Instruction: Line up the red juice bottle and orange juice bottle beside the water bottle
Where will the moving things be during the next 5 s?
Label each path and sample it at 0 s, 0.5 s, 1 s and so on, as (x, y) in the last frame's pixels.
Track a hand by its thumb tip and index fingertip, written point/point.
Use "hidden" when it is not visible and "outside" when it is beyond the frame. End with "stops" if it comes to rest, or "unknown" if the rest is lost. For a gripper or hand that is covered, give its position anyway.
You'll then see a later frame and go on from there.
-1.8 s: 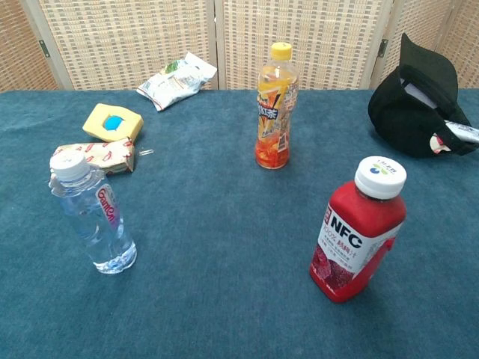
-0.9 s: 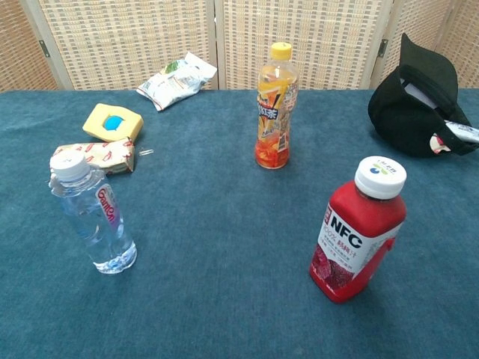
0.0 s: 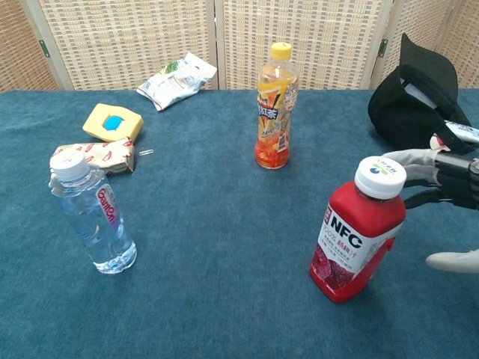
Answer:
red juice bottle: (357, 232) (357, 232) (353, 224) (329, 207) (266, 191) (208, 202) (179, 215) (193, 209) (191, 214) stops
five-fingered robot hand: (428, 260)/(378, 159) (367, 268)/(330, 174) (346, 256)/(320, 189) (310, 235)/(293, 187) (244, 218)/(232, 173) (184, 231)/(178, 183) (158, 246)/(155, 190) (191, 219)/(178, 138) (242, 187)/(219, 86) (295, 145)/(284, 50) (329, 111)/(335, 30)

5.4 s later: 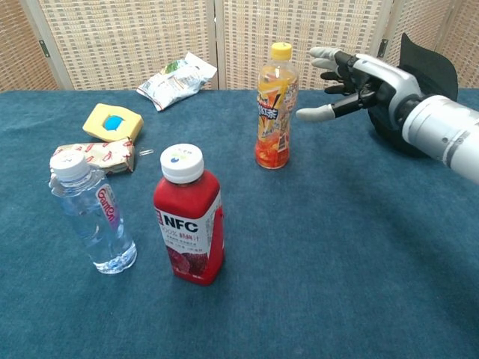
orange drink bottle with yellow cap: (276, 108) (276, 108) (273, 108) (272, 105) (281, 125) (294, 174) (295, 198) (291, 204) (282, 206) (287, 206) (287, 206)
five-fingered robot hand: (297, 114)/(311, 52) (262, 115)/(275, 64) (255, 110)/(263, 73) (258, 100)/(259, 72) (272, 122)/(259, 90) (290, 180)/(259, 143) (294, 210)/(259, 167) (295, 219)/(256, 173) (298, 225)/(251, 174) (334, 201)/(283, 113) (419, 166)/(386, 80)

